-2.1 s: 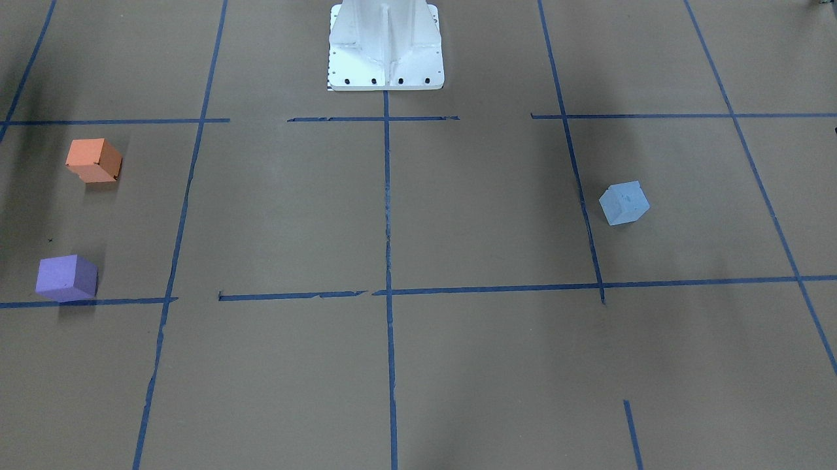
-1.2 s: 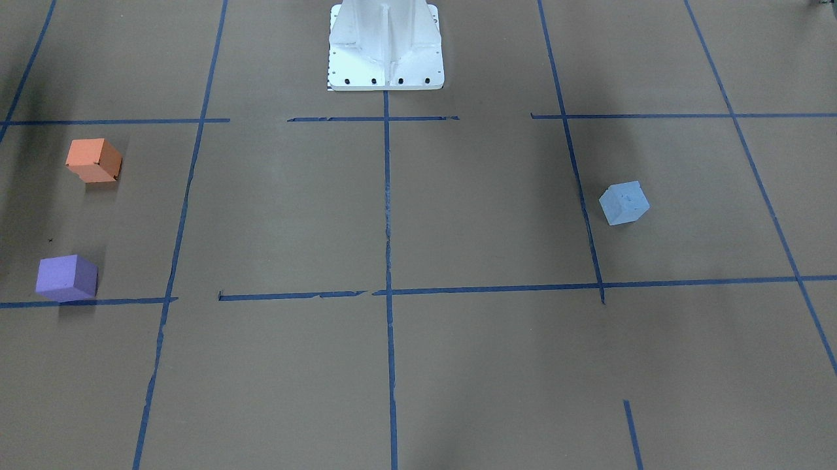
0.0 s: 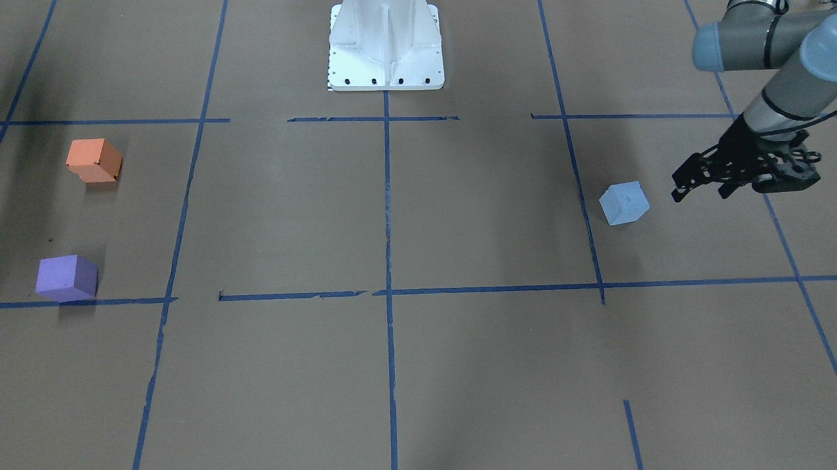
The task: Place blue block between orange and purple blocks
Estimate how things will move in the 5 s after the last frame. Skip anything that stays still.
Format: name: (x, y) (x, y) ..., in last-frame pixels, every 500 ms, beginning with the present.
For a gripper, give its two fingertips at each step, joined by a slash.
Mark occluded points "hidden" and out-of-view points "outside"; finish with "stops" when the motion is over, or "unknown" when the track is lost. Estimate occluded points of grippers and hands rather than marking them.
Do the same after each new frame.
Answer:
light blue block: (624, 202) (624, 202) (624, 202) (583, 206) (531, 210) (464, 213) (407, 212) (392, 211) stops
robot's left gripper: (722, 197)/(679, 200) (676, 198)/(635, 201) (650, 204)/(610, 208) (640, 212)/(605, 215) (582, 227)/(559, 226) (473, 221)/(448, 221) (407, 225)/(383, 227) (414, 221)/(372, 225) (506, 213)/(454, 212) (706, 208)/(651, 200) outside/(826, 166)
robot's right gripper: outside outside outside outside outside outside outside outside outside outside (74, 219)/(18, 238)

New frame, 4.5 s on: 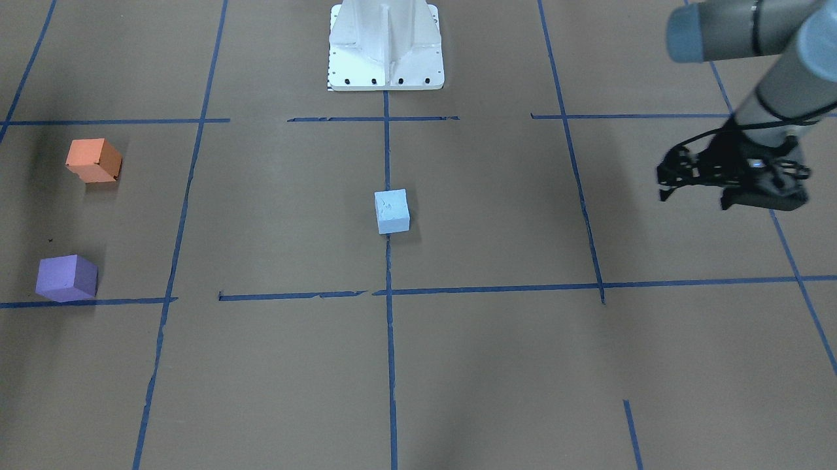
light blue block: (392, 211) (392, 211) (392, 211) (392, 211) (392, 211) (392, 211) (392, 211) (366, 220) (290, 220) (181, 215) (85, 211)
robot's left gripper: (720, 207)/(664, 199) outside/(832, 163) outside stops
robot's right gripper: outside (86, 220)/(29, 239) (260, 213)/(207, 227) (383, 212)/(332, 218) (409, 211)/(362, 215) (418, 213)/(372, 217) (418, 220)/(375, 224) (400, 231)/(373, 233) (290, 230)/(261, 230) (142, 217)/(112, 218) (103, 219)/(75, 221)

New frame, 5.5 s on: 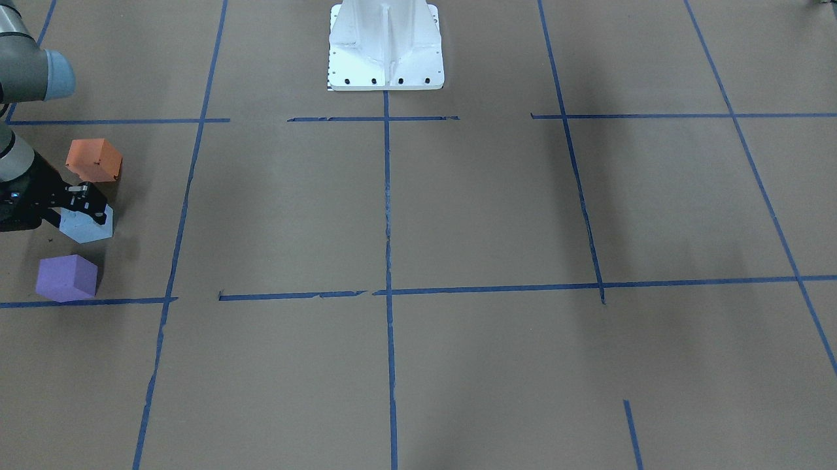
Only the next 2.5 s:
robot's right gripper: (103, 222)/(64, 225) (64, 217)/(14, 222) outside outside stops

